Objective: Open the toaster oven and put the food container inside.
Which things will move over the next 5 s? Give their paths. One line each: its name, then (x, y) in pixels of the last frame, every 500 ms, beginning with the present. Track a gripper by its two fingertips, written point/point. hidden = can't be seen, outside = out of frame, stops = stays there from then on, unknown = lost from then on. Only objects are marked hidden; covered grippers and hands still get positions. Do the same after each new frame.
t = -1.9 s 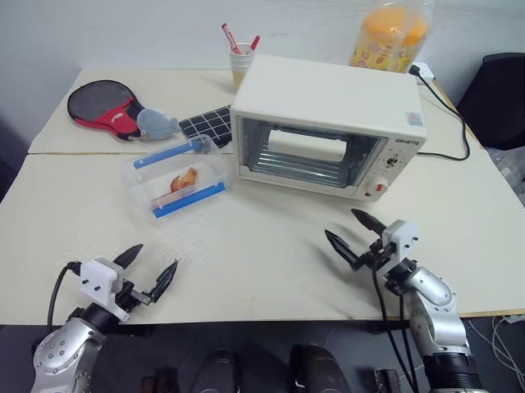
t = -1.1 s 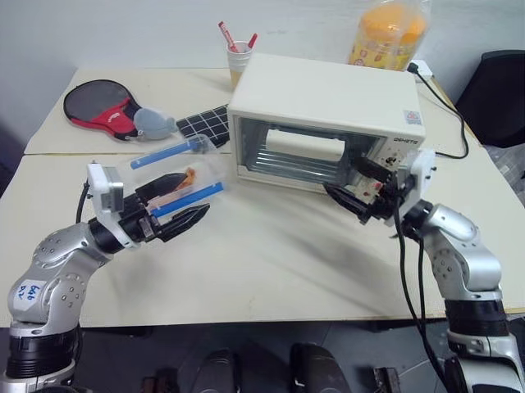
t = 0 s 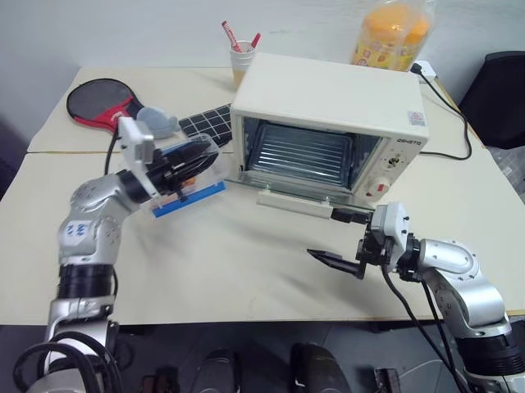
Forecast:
glass toaster oven door with white handle: (299, 191) (299, 195) (295, 213) (294, 216) (294, 219) (293, 218) (291, 218) (293, 218) stops
clear food container with blue clips and chicken: (176, 179) (179, 179) (179, 179) (178, 179) (177, 179) (177, 178) (174, 179) (207, 185) (249, 192) (291, 199) (296, 207)
left gripper: (210, 142)/(218, 152) (248, 165)/(249, 169) (262, 198)/(262, 201) (184, 200)/(199, 212) (106, 201)/(136, 224) (101, 201)/(122, 213) (138, 184)/(139, 188) (169, 182)/(171, 186) (208, 180)/(210, 184) (248, 178)/(249, 183) (257, 176)/(258, 180)
right gripper: (307, 250)/(330, 213) (311, 248)/(331, 210) (379, 280)/(410, 247) (347, 265)/(371, 227) (316, 250)/(331, 206) (315, 244)/(333, 201) (314, 240)/(336, 196) (332, 251)/(356, 210) (353, 261)/(382, 223) (375, 271)/(408, 236) (370, 270)/(407, 237)

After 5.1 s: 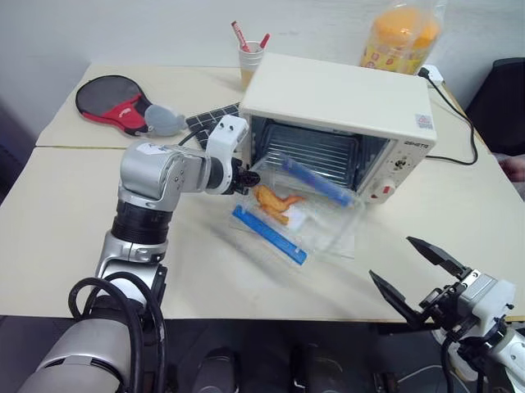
glass toaster oven door with white handle: (297, 218) (297, 218) (297, 218) (298, 218) (298, 218) (298, 218) (296, 218) (296, 214) (296, 207) (299, 188) (307, 155)
clear food container with blue clips and chicken: (295, 209) (301, 207) (302, 207) (304, 203) (308, 182) (313, 161) (313, 153) (312, 150) (309, 151) stops
left gripper: (258, 175)/(259, 180) (255, 196)/(255, 200) (246, 221)/(247, 225) (244, 232)/(245, 236) (259, 211)/(260, 214) (274, 190)/(276, 193) (268, 172)/(270, 175) (245, 173)/(248, 181) (212, 185)/(221, 205) (186, 194)/(200, 221) (183, 193)/(201, 220)
right gripper: (369, 270)/(407, 237) (339, 268)/(364, 245) (301, 265)/(312, 255) (290, 260)/(292, 257) (316, 229)/(319, 226) (343, 197)/(345, 195) (339, 191)/(342, 188) (345, 197)/(348, 193) (344, 209)/(347, 206) (349, 209)/(352, 205) (362, 203)/(371, 191)

